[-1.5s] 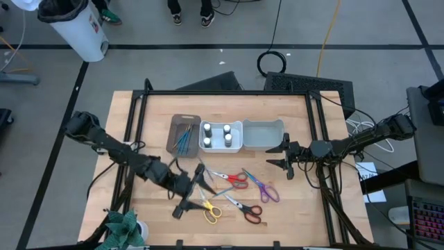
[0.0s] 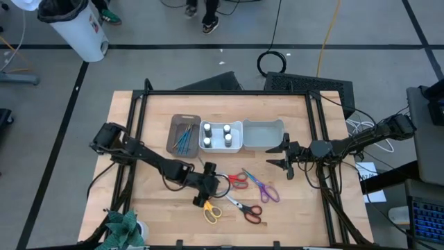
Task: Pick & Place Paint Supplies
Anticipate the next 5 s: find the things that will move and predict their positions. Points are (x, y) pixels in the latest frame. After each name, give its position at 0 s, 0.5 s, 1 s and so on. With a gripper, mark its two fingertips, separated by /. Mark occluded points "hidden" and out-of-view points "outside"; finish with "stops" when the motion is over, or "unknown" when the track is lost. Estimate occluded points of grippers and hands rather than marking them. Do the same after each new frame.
robot's left gripper: (220, 182)/(216, 194) (220, 183)/(217, 192) (219, 186)/(218, 188) (227, 183)/(227, 183) (233, 173)/(233, 173) (225, 183)/(225, 183) (205, 219)/(205, 219) (205, 220)/(205, 220) (210, 215)/(210, 215) (222, 176)/(222, 176) (214, 153)/(214, 153)

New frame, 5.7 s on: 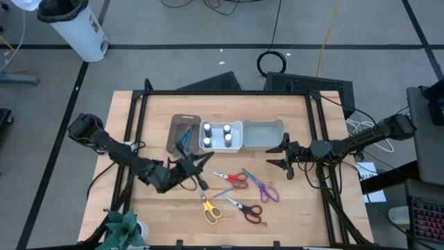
blue-handled paintbrush: hidden hidden hidden hidden hidden (190, 165) (192, 162) hidden (187, 130) (188, 135) (188, 136)
robot's left gripper: (214, 151)/(214, 151) (202, 123)/(202, 123) (191, 118)/(191, 118) (196, 125)/(196, 125) (199, 145)/(199, 145) (192, 164)/(192, 164) (195, 153)/(195, 153) (193, 120)/(193, 120) (188, 120)/(188, 120) (185, 123)/(185, 123) (185, 123)/(185, 123)

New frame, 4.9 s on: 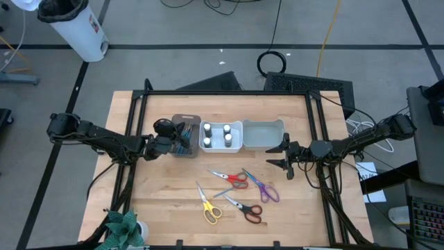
robot's left gripper: (185, 123)/(185, 123) (185, 123)/(185, 123) (185, 123)/(185, 123) (182, 121)/(188, 123) (200, 139)/(202, 150) (208, 184)/(204, 198) (219, 190)/(218, 202) (216, 183)/(216, 194) (214, 176)/(215, 187) (207, 173)/(208, 184) (205, 171)/(207, 182)

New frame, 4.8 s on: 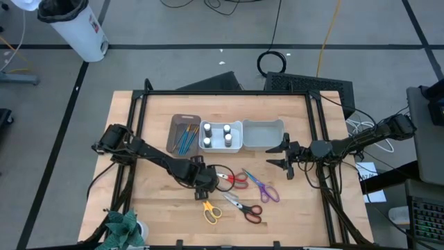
robot's left gripper: (205, 172)/(206, 183) (209, 172)/(209, 184) (213, 173)/(211, 185) (212, 178)/(211, 190) (208, 181)/(208, 193) (207, 182)/(208, 193) (207, 184)/(208, 195) (206, 186)/(208, 197) (208, 181)/(207, 192) (207, 177)/(205, 188) (205, 176)/(204, 187)

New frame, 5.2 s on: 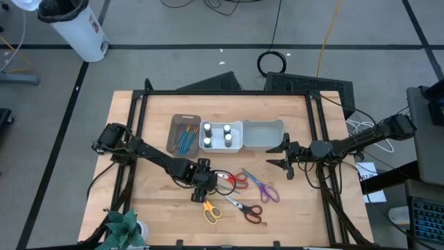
blue-handled paintbrush: (226, 188) (226, 188) (226, 188) (226, 188) (226, 188) (226, 186) (223, 185) (213, 175) (205, 158) (198, 145) (191, 132)
robot's left gripper: (204, 176)/(203, 187) (202, 174)/(200, 185) (206, 175)/(204, 186) (205, 176)/(203, 187) (205, 178)/(204, 184) (204, 181)/(204, 181) (203, 184)/(203, 184) (207, 171)/(207, 171) (199, 157)/(199, 157) (183, 139)/(183, 139) (181, 141)/(181, 141)

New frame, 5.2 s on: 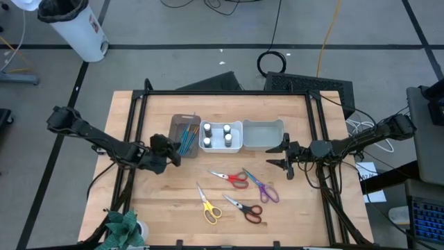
blue-handled paintbrush: (189, 127) (189, 128) (187, 132) (185, 136) (183, 139) stops
robot's left gripper: (181, 144)/(181, 144) (181, 144)/(181, 144) (177, 141)/(177, 141) (174, 147)/(174, 147) (174, 147)/(176, 148) (165, 140)/(171, 145) (154, 147)/(161, 149) (164, 148)/(171, 152) (178, 153)/(183, 158) (200, 161)/(201, 168) (212, 208)/(206, 217)

